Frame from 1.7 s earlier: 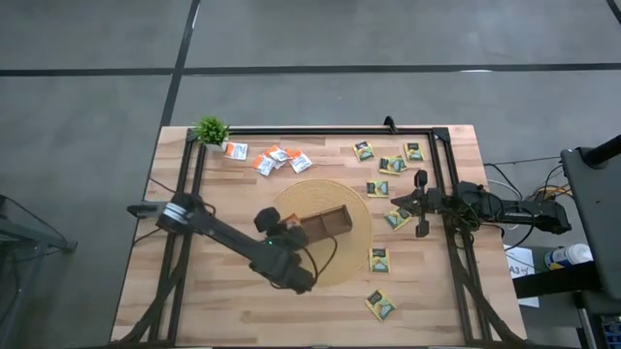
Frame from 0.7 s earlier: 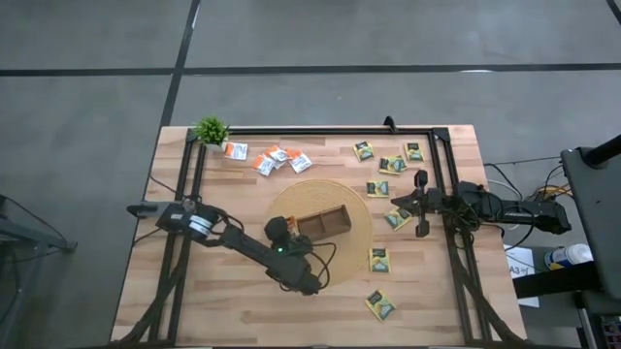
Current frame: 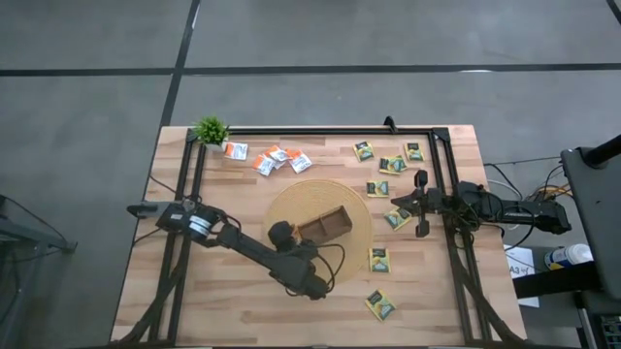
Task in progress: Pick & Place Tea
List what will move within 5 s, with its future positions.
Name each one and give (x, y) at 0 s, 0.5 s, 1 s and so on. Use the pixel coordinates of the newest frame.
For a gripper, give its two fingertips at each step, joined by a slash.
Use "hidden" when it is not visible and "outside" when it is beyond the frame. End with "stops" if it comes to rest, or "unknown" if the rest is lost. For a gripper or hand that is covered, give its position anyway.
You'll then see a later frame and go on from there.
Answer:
yellow tea packet: (289, 234) (289, 234) (291, 234) (292, 235) (296, 239) (301, 244) (303, 245) (304, 248) (302, 249) (300, 247) (299, 242)
robot's left gripper: (289, 239)/(290, 241) (287, 236)/(289, 240) (289, 234)/(293, 244) (294, 233)/(298, 243) (299, 245)/(303, 256) (309, 263)/(311, 274) (304, 258)/(306, 269) (303, 259)/(304, 263) (302, 258)/(302, 258) (301, 258)/(301, 258) (295, 254)/(295, 254)

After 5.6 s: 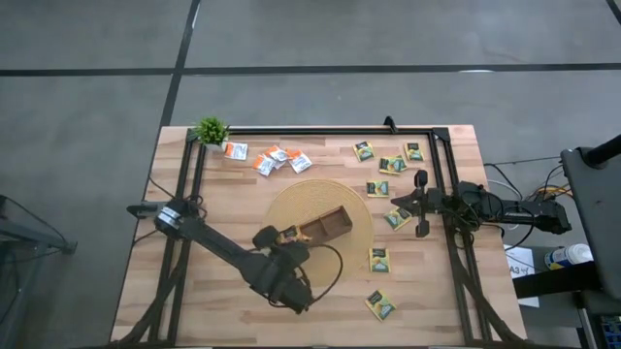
yellow tea packet: (298, 237) (289, 242) (286, 245) (290, 245) (293, 245) (293, 247) (290, 251) (287, 254) stops
robot's left gripper: (293, 248)/(293, 248) (293, 249)/(293, 249) (285, 245)/(285, 245) (288, 245)/(288, 245) (288, 249)/(288, 249) (287, 253)/(288, 254) (282, 258)/(286, 265) (284, 244)/(288, 252) (280, 243)/(285, 251) (273, 208)/(280, 215) (256, 177)/(265, 182)

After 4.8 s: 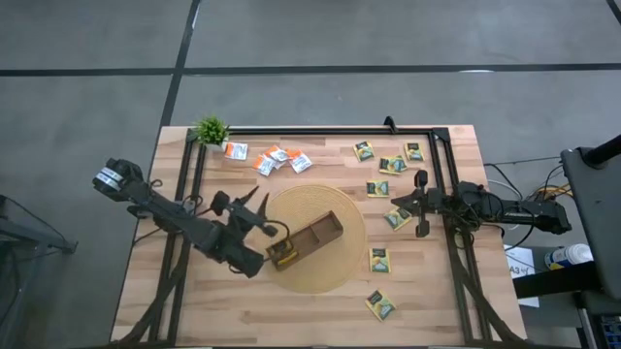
robot's left gripper: (259, 187)/(267, 192) (252, 164)/(261, 168) (237, 139)/(245, 141) (245, 145)/(253, 148) (245, 145)/(252, 148) (244, 151)/(251, 154) (243, 151)/(250, 153) (244, 153)/(251, 156) (249, 156)/(249, 156) (252, 158)/(252, 158) (255, 152)/(255, 152)

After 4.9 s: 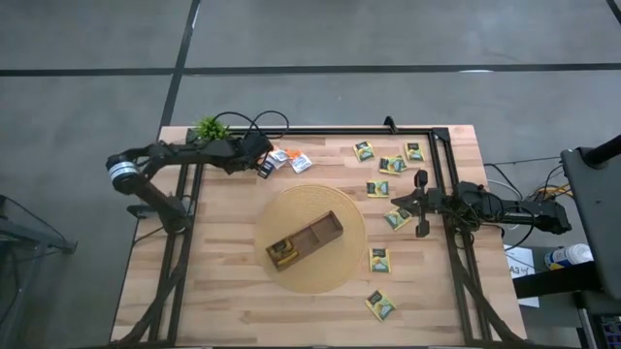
orange and white tea packet: hidden hidden hidden (295, 203) (300, 216) (306, 231) (306, 234) (304, 233) stops
robot's left gripper: (255, 153)/(255, 153) (264, 158)/(264, 158) (280, 170)/(280, 170) (291, 194)/(291, 194) (293, 218)/(293, 218) (301, 232)/(301, 232) (300, 247)/(300, 247) (297, 243)/(297, 243) (295, 234)/(295, 234) (295, 231)/(295, 231) (293, 223)/(293, 223)

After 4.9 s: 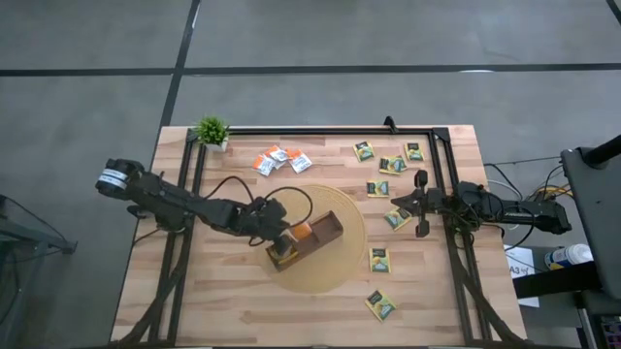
orange and white tea packet: (300, 232) (300, 232) (300, 232) (301, 232) (302, 235) (306, 242) stops
robot's left gripper: (292, 224)/(292, 224) (294, 221)/(294, 221) (293, 223)/(293, 223) (293, 221)/(293, 221) (293, 220)/(294, 223) (292, 219)/(295, 224) (292, 212)/(296, 218) (292, 197)/(296, 203) (287, 174)/(292, 179) (284, 165)/(289, 169) (279, 160)/(284, 163)

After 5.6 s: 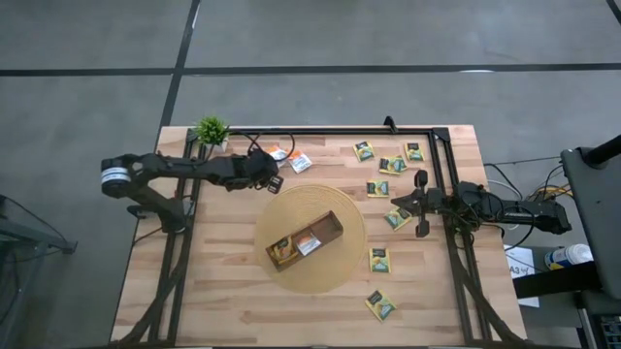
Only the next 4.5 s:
orange and white tea packet: hidden hidden hidden hidden hidden hidden hidden (292, 200) (304, 229) (304, 237)
robot's left gripper: (265, 168)/(270, 170) (273, 166)/(278, 169) (271, 165)/(276, 168) (269, 165)/(275, 169) (269, 168)/(269, 169) (266, 167)/(266, 167) (276, 176)/(276, 176) (294, 204)/(294, 204) (304, 235)/(304, 235) (305, 250)/(305, 250)

